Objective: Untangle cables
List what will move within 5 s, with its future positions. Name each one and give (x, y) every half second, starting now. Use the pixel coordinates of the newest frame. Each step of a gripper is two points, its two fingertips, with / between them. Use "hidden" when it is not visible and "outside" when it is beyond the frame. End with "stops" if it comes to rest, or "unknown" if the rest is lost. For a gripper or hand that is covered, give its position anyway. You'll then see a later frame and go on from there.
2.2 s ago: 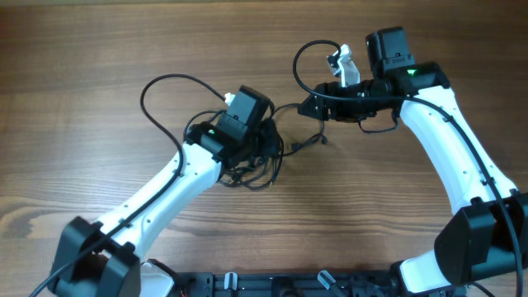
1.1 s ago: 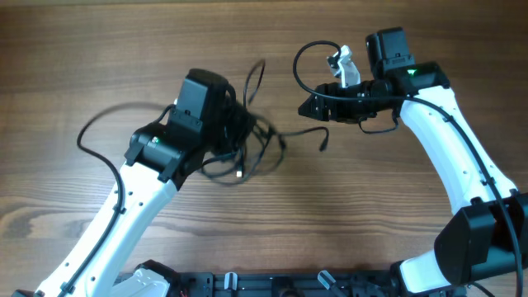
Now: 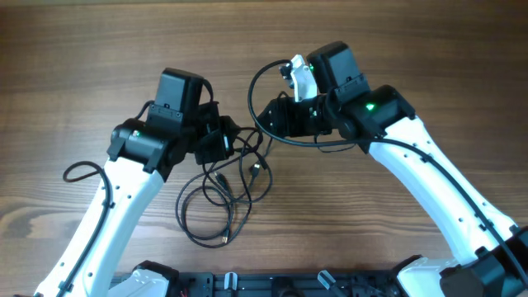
tangled black cables: (228, 181) (222, 172) (217, 163) (215, 159) (214, 157) (214, 156) (214, 155) (213, 155) (213, 154) (214, 152) (211, 148)
robot's left gripper: (238, 131)/(238, 131) (231, 121)/(231, 121) (231, 112)/(231, 112) (229, 106)/(230, 106) (227, 105)/(227, 105) (227, 105)/(227, 105) (225, 105)/(225, 104) (225, 103)/(225, 103) (225, 103)/(225, 103) (241, 108)/(241, 108) (231, 93)/(231, 93)
robot's right gripper: (258, 122)/(276, 121) (290, 102)/(308, 107) (279, 111)/(297, 116) (281, 108)/(298, 117) (279, 118)/(286, 124) (282, 118)/(283, 119) (285, 110)/(301, 120) (277, 111)/(288, 129) (279, 108)/(279, 108) (259, 79)/(259, 79) (247, 108)/(247, 108)

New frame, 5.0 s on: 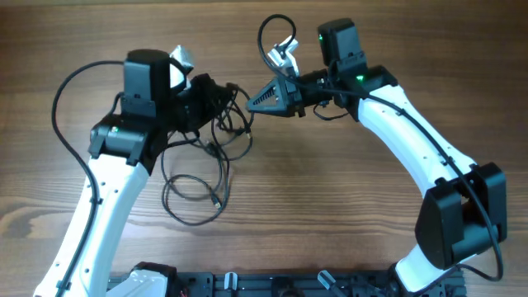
tangled black cables: (211, 148) (215, 140) (213, 137) (213, 141) (209, 156) (207, 167) (205, 171) (209, 174) (213, 176) stops
robot's left gripper: (231, 93)/(231, 93) (247, 88)/(247, 88) (252, 89)/(252, 89) (245, 78)/(245, 77) (209, 91)/(209, 90) (197, 106)/(197, 106) (194, 107)/(194, 107) (232, 127)/(232, 127) (225, 135)/(250, 114) (183, 122)/(207, 114) (190, 129)/(212, 124)
robot's right gripper: (247, 108)/(247, 108) (239, 117)/(239, 117) (250, 89)/(250, 89) (228, 108)/(229, 108) (222, 118)/(223, 118) (220, 120)/(220, 120) (245, 84)/(249, 100) (276, 124)/(305, 130) (284, 123)/(304, 122) (265, 127)/(280, 123) (239, 134)/(246, 131)

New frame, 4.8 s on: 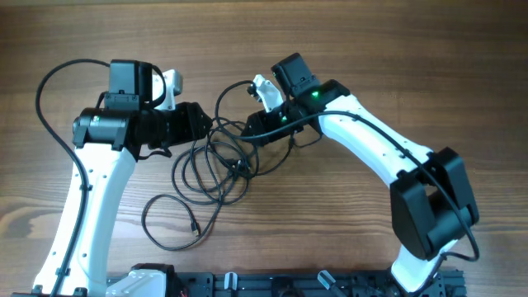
tangled black cables: (214, 175) (215, 173) (217, 172) (219, 171) (223, 170) (226, 169) (226, 169) (226, 169) (227, 168) (234, 166) (244, 163)
robot's left gripper: (189, 128)/(211, 123) (192, 129)/(212, 125) (236, 159)/(252, 164) (244, 160)/(255, 166) (245, 167)/(249, 169) (243, 158)/(256, 164) (244, 155)/(257, 166) (246, 153)/(257, 165) (256, 159)/(261, 166) (258, 161)/(258, 161) (258, 153)/(258, 153)
robot's right gripper: (242, 137)/(255, 132) (244, 131)/(244, 131) (255, 125)/(255, 125) (260, 124)/(261, 124) (269, 119)/(269, 119) (269, 119)/(269, 119) (269, 120)/(269, 120) (269, 121)/(269, 121) (269, 121)/(269, 121) (278, 117)/(278, 117) (320, 117)/(322, 118)

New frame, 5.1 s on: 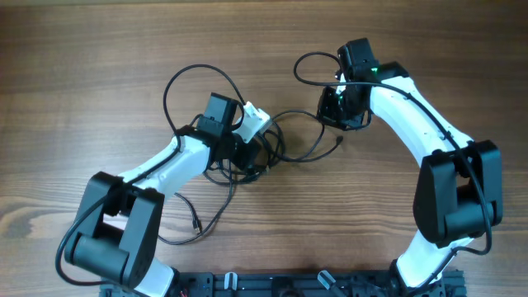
tangled black cables: (246, 163) (246, 163) (246, 163) (246, 162) (246, 162) (252, 120) (233, 114) (235, 130) (233, 129) (227, 130) (216, 133)
robot's left gripper: (259, 150)/(260, 150) (259, 150)/(267, 147) (263, 150)/(270, 145) (268, 155)/(271, 153) (267, 151)/(267, 151) (259, 110)/(259, 110) (227, 102)/(227, 102) (236, 112)/(236, 112) (236, 106)/(236, 105) (225, 106)/(225, 106) (211, 100)/(211, 100)
robot's right gripper: (322, 121)/(323, 121) (319, 126)/(319, 126) (319, 126)/(319, 126) (319, 126)/(319, 126) (319, 126)/(319, 126) (319, 127)/(319, 127) (307, 122)/(309, 122) (296, 110)/(310, 107) (275, 129)/(287, 122) (274, 113)/(291, 114) (259, 125)/(269, 132)

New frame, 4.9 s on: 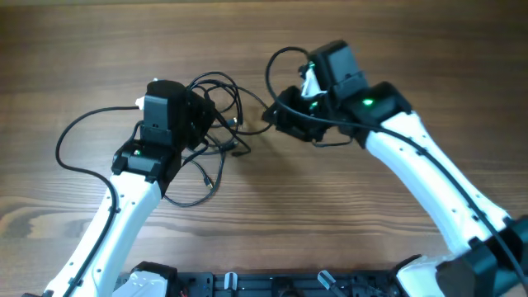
tangled black cables: (216, 134) (214, 130) (221, 122) (224, 124) (229, 135) (240, 134) (265, 115) (268, 123) (266, 127) (266, 128) (261, 122)
robot's left gripper: (211, 103)/(211, 103) (212, 99)/(212, 99) (230, 80)/(230, 80) (163, 58)/(163, 58) (158, 84)/(158, 84) (200, 96)/(200, 96) (200, 93)/(200, 93) (200, 104)/(205, 105) (252, 113)/(271, 124) (276, 88)/(295, 106) (256, 72)/(256, 72)
robot's right gripper: (264, 117)/(276, 125) (250, 120)/(259, 127) (267, 126)/(267, 127) (280, 133)/(281, 133) (299, 128)/(299, 128) (299, 70)/(299, 70) (324, 17)/(325, 17) (312, 53)/(313, 53) (311, 55)/(312, 55) (312, 59)/(313, 59) (320, 59)/(321, 59)

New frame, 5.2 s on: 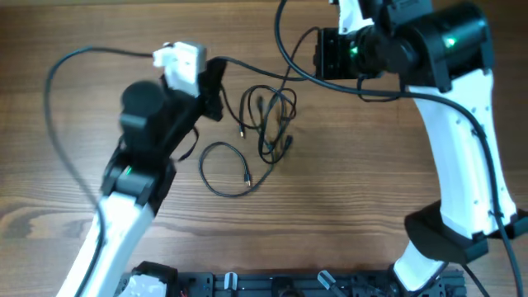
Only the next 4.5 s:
tangled black cables: (258, 118) (248, 125) (243, 116) (239, 103) (246, 103) (246, 102) (245, 101) (246, 105) stops
robot's left gripper: (222, 61)/(222, 61) (164, 79)/(164, 79) (160, 95)/(160, 95) (152, 90)/(152, 90) (136, 96)/(136, 96) (138, 95)/(138, 95) (176, 62)/(176, 62) (172, 67)/(172, 67) (185, 81)/(185, 81) (192, 85)/(192, 85)
robot's right gripper: (316, 60)/(317, 60) (287, 69)/(287, 69) (269, 12)/(270, 12) outside outside outside outside (267, 21)/(296, 2) (274, 25)/(301, 33) (270, 52)/(291, 68)

